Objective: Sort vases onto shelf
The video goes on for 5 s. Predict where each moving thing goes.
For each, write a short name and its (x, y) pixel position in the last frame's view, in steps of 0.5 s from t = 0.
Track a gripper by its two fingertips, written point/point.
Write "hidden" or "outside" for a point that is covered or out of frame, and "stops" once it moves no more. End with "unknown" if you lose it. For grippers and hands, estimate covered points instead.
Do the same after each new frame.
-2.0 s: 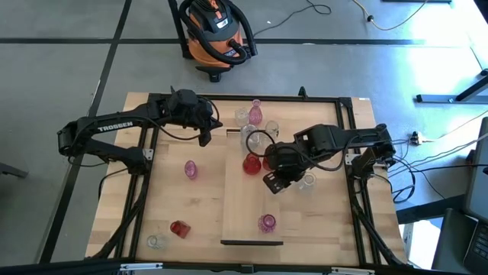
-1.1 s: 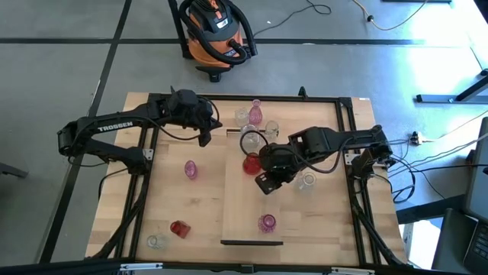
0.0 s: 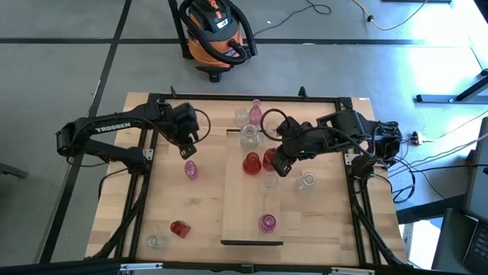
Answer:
pink oval vase: (191, 170) (191, 170) (192, 170) (194, 171) (195, 170) (201, 174) (217, 192) (237, 203) (250, 204) hidden (251, 222)
robot's left gripper: (193, 148)/(193, 148) (187, 158)/(189, 160) (187, 165)/(190, 168) (188, 163)/(192, 166) (189, 168)/(189, 169) (196, 163)/(196, 164) (217, 188)/(217, 188) (231, 202)/(232, 203) (247, 198)/(247, 199) (246, 220)/(246, 220) (244, 219)/(245, 219)
robot's right gripper: (274, 153)/(278, 149) (274, 152)/(278, 147) (274, 153)/(278, 148) (275, 157)/(278, 151) (275, 156)/(278, 151) (275, 152)/(278, 147) (290, 144)/(293, 139) (312, 146)/(316, 141) (317, 143)/(321, 139) (318, 137)/(321, 132) (320, 138)/(323, 133)

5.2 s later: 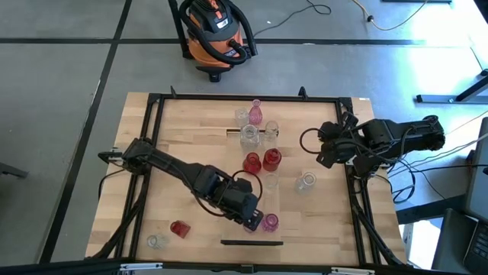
robot's left gripper: (244, 217)/(245, 218) (244, 216)/(247, 217) (245, 216)/(248, 218) (247, 211)/(250, 213) (247, 213)/(251, 215) (246, 198)/(249, 200) (249, 194)/(252, 196) (249, 199)/(252, 201) (250, 203)/(253, 204) (251, 205)/(254, 207) (250, 207)/(254, 209)

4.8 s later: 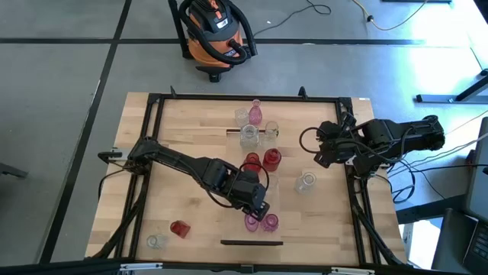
red square vase: (180, 228) (180, 228) hidden hidden (180, 228) (180, 228) (182, 228) (184, 230) (190, 225) (207, 194) (217, 182)
robot's left gripper: (251, 206)/(254, 208) (251, 203)/(254, 205) (214, 213)/(217, 215) (178, 232)/(182, 233) (172, 218)/(175, 219) (176, 226)/(179, 227) (182, 226)/(185, 227) (186, 230)/(189, 231) (186, 226)/(186, 226) (192, 187)/(192, 188) (214, 179)/(215, 179)
robot's right gripper: (317, 138)/(320, 133) (317, 138)/(320, 133) (315, 137)/(318, 132) (301, 132)/(305, 127) (298, 134)/(302, 130) (298, 134)/(302, 130) (298, 134)/(302, 129) (298, 136)/(301, 132) (297, 138)/(301, 133) stops

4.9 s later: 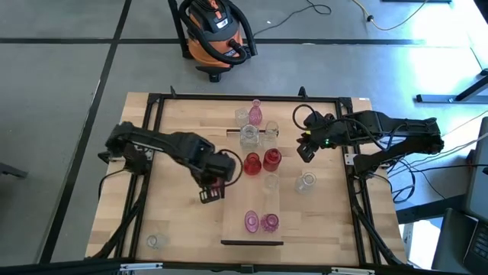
red square vase: (216, 184) (221, 173) (222, 168) (225, 164) (232, 165) (235, 165) (235, 166) (234, 165) hidden hidden (234, 163)
robot's left gripper: (212, 180)/(212, 181) (216, 166)/(216, 167) (218, 159)/(218, 160) (222, 159)/(222, 159) (225, 160)/(225, 161) (227, 163)/(228, 165) (227, 162)/(228, 166) (232, 162)/(233, 167) (233, 158)/(234, 163) (238, 158)/(238, 163) (235, 149)/(236, 153)

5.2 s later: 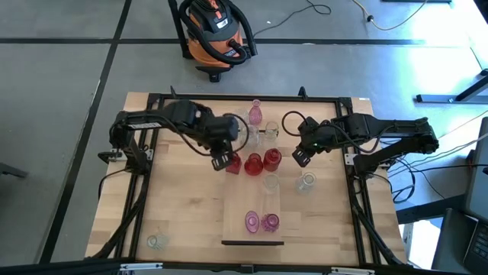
clear round vase: (156, 241) (156, 241) (156, 241) (156, 241) hidden hidden hidden hidden hidden hidden (204, 134)
robot's left gripper: (225, 147)/(226, 151) (225, 160)/(226, 163) (218, 159)/(219, 162) (184, 192)/(186, 194) (148, 235)/(150, 236) (148, 234)/(152, 236) (144, 235)/(151, 238) (146, 237)/(152, 241) (155, 239)/(155, 239) (174, 199)/(175, 199) (195, 132)/(195, 133)

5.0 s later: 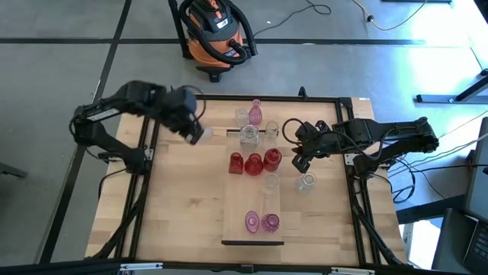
clear round vase: (204, 134) (221, 135) (232, 135) (232, 134) (233, 133) (230, 133) (227, 137) (231, 137) (228, 137) (230, 137) (234, 138)
robot's left gripper: (195, 132)/(195, 133) (218, 128)/(218, 128) (223, 130)/(223, 130) (223, 128)/(223, 129) (226, 127)/(226, 127) (222, 128)/(223, 129) (221, 131)/(221, 132) (224, 130)/(225, 130) (224, 130)/(225, 131) (228, 131)/(229, 132) (233, 142)/(234, 143)
robot's right gripper: (293, 149)/(296, 144) (305, 148)/(309, 143) stops

